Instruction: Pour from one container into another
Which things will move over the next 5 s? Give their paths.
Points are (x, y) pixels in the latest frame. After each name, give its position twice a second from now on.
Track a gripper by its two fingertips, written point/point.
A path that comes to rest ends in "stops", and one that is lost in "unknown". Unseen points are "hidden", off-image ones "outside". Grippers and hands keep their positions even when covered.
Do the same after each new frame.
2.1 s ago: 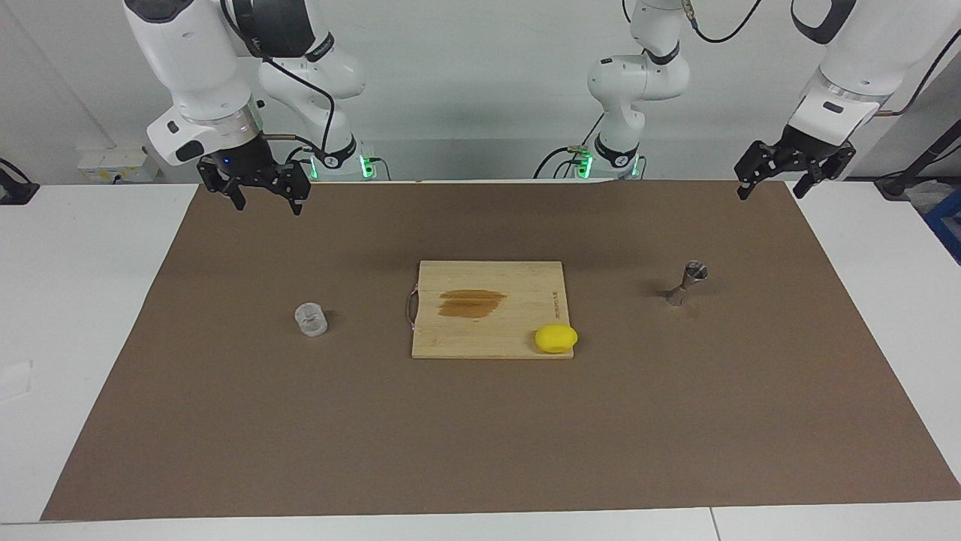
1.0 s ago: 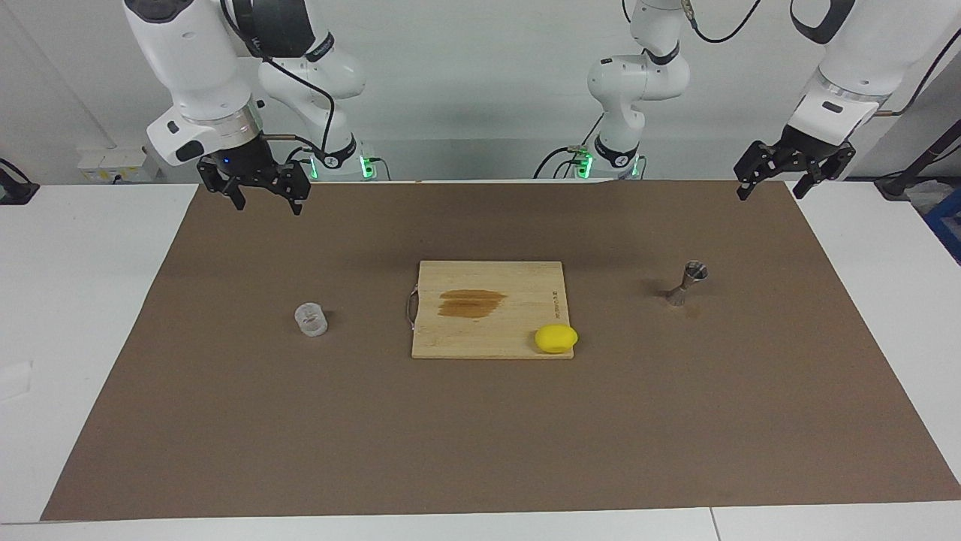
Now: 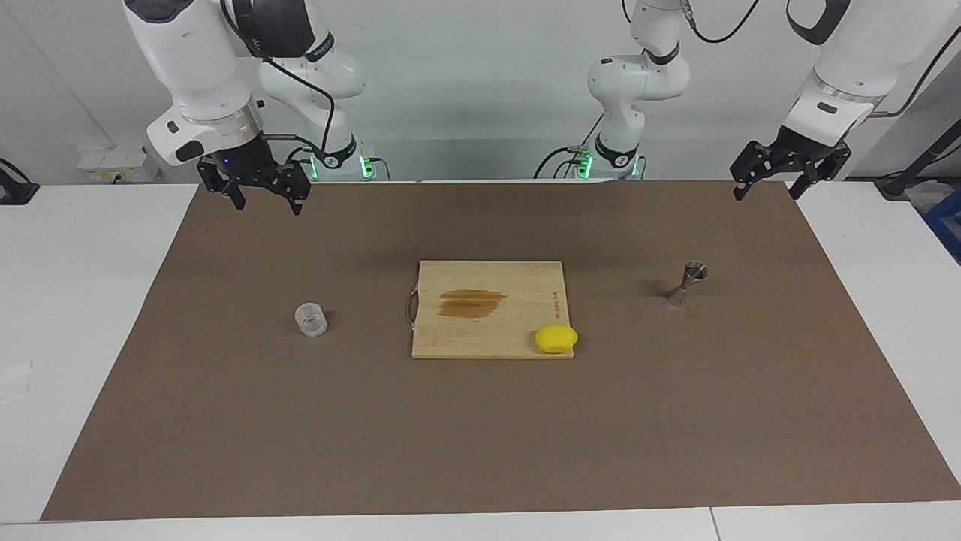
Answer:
robot's left gripper: (741, 195)/(793, 194) (728, 194)/(780, 195) (728, 191)/(772, 196) (694, 208)/(736, 214) (675, 231)/(714, 238) (702, 224)/(728, 239) (734, 212)/(755, 244) (741, 216)/(760, 257) (735, 218)/(750, 262) (731, 228)/(750, 270) (720, 246)/(745, 281)

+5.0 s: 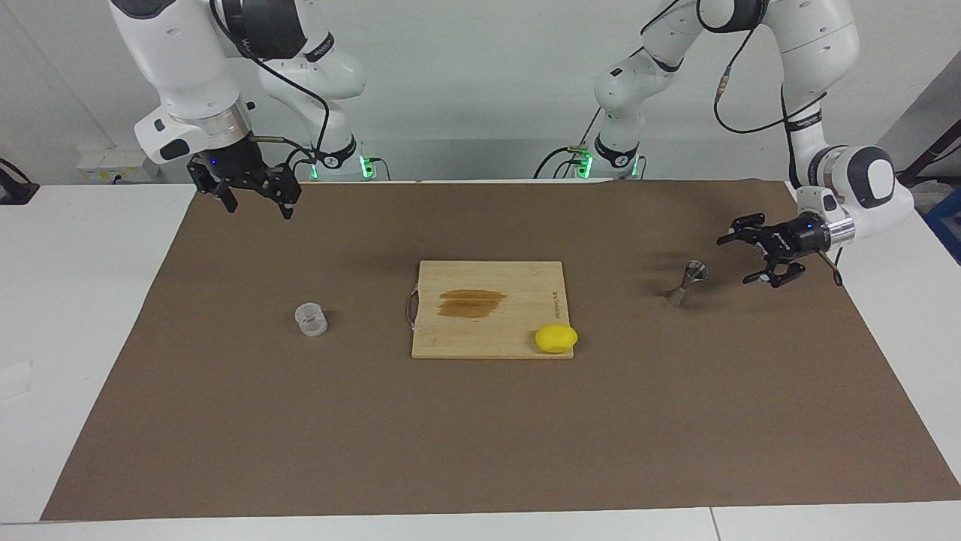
metal jigger: (688, 284) (688, 284) (688, 284) (688, 284) (688, 284) (687, 284) (686, 283) (689, 284) (671, 280) (623, 274) (567, 275)
robot's left gripper: (720, 244)/(746, 279) (703, 247)/(726, 280) (691, 256)/(713, 289) (682, 258)/(703, 291) (682, 255)/(703, 288) (684, 255)/(705, 287) (685, 263)/(697, 281) (689, 263)/(702, 281) (675, 256)/(685, 274) (631, 247)/(638, 266) (570, 250)/(576, 269)
robot's right gripper: (235, 209)/(287, 215) (241, 209)/(279, 230) (249, 217)/(280, 241) stops

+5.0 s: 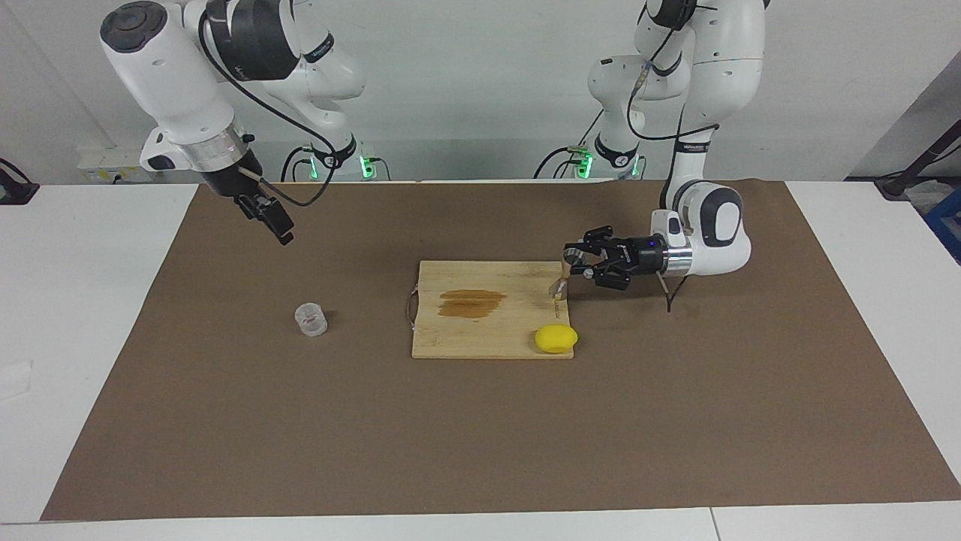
metal jigger: (565, 275) (514, 280) (478, 280) (469, 286) (470, 290) stops
robot's left gripper: (567, 250)/(573, 270) (510, 257)/(516, 277) (471, 257)/(478, 277) (462, 267)/(471, 285) (459, 267)/(468, 285) (457, 268)/(466, 286) (460, 262)/(477, 294) (482, 277)/(504, 309) (504, 284)/(525, 315) (522, 270)/(540, 299) (577, 267)/(590, 292)
robot's right gripper: (255, 217)/(287, 240) (255, 217)/(287, 240) (256, 216)/(288, 240) (257, 221)/(283, 245) (263, 234)/(263, 269) (265, 272)/(252, 312) (285, 292)/(275, 329) (303, 302)/(295, 339) (315, 301)/(308, 337) (318, 311)/(314, 330) (321, 306)/(317, 326)

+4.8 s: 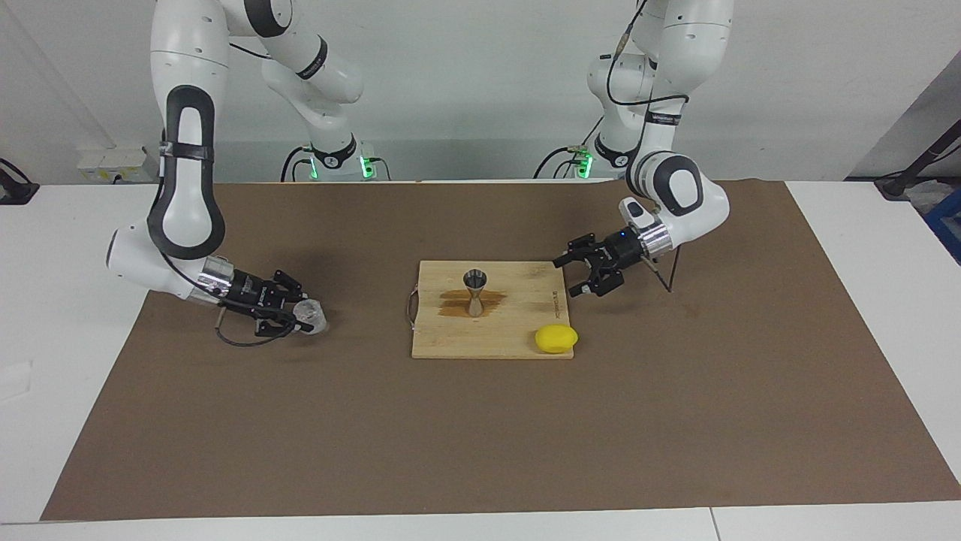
small clear cup: (309, 316) (336, 306) (350, 292) (365, 275) (396, 268) (417, 264) (434, 271) (445, 276) (447, 278) (447, 276) (452, 272)
robot's left gripper: (556, 267)/(571, 294) (620, 258)/(626, 281) (699, 236)/(696, 259) (740, 214)/(735, 242) (733, 188)/(737, 223) (700, 170)/(716, 210) (695, 160)/(736, 191) (704, 166)/(754, 187) (710, 174)/(762, 180) (709, 172)/(761, 177) (713, 166)/(763, 170)
robot's right gripper: (317, 309)/(313, 328) (342, 298)/(338, 318) (357, 285)/(354, 306) (370, 266)/(369, 286) (399, 260)/(402, 279) (419, 256)/(421, 275) (438, 264)/(437, 283) (449, 269)/(450, 288) (451, 269)/(454, 286) stops

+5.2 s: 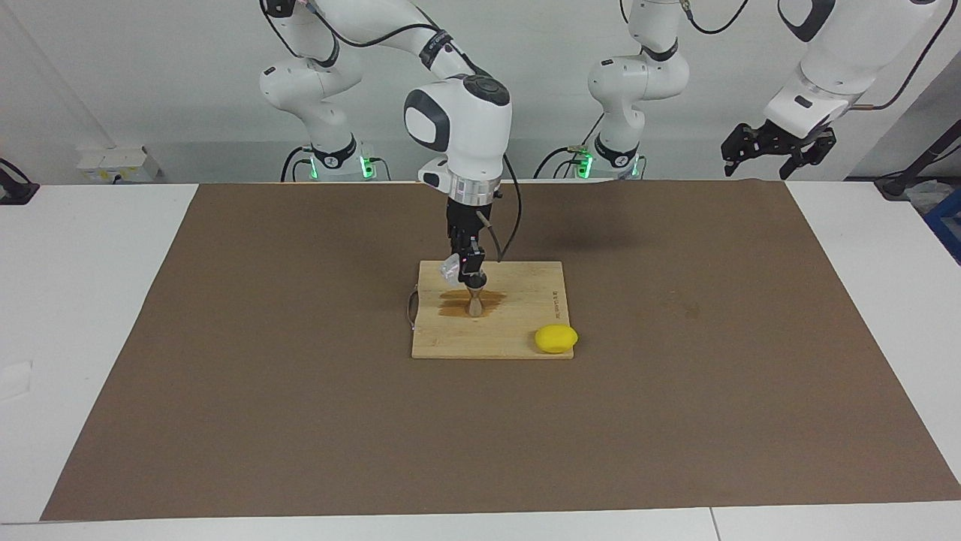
small clear cup: (455, 269) (452, 271) (450, 272) (447, 272) (440, 274) (381, 295) (350, 301) (338, 306) (330, 311) stops
robot's left gripper: (731, 172)/(782, 174) (730, 192)/(780, 195) (730, 200)/(780, 202) stops
robot's right gripper: (456, 264)/(463, 280) (453, 266)/(460, 282) (452, 266)/(458, 282) (452, 264)/(454, 282) (443, 268)/(442, 289) (387, 288)/(383, 310) (352, 293)/(348, 314) (340, 300)/(337, 320) (337, 302)/(333, 323) (315, 285)/(308, 321) (298, 267)/(305, 298)

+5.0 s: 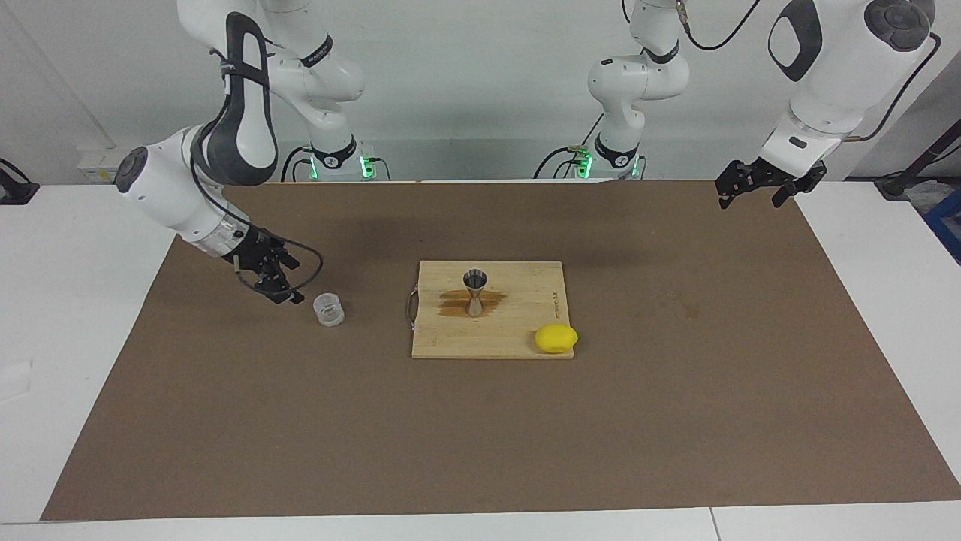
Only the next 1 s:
robot's right gripper: (296, 269)/(301, 300) (307, 260)/(342, 274) (256, 230)/(303, 240)

